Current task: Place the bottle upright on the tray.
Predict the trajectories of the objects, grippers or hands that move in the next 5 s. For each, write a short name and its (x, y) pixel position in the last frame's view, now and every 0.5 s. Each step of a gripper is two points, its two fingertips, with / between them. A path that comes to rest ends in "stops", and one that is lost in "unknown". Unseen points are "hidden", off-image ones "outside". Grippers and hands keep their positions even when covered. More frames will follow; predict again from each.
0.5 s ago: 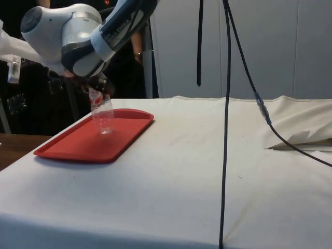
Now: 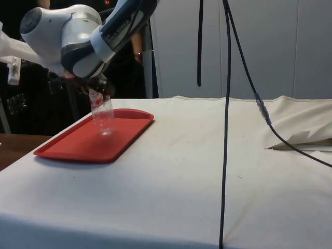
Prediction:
black robot gripper: (95, 96)/(107, 96) (93, 97)/(110, 96) (92, 98)/(112, 96) (90, 99)/(114, 96) (89, 96)/(113, 94) (87, 90)/(111, 86) (86, 82)/(109, 78) (85, 73)/(107, 69) (85, 66)/(106, 62) (86, 63)/(107, 59) (90, 61)/(110, 57)

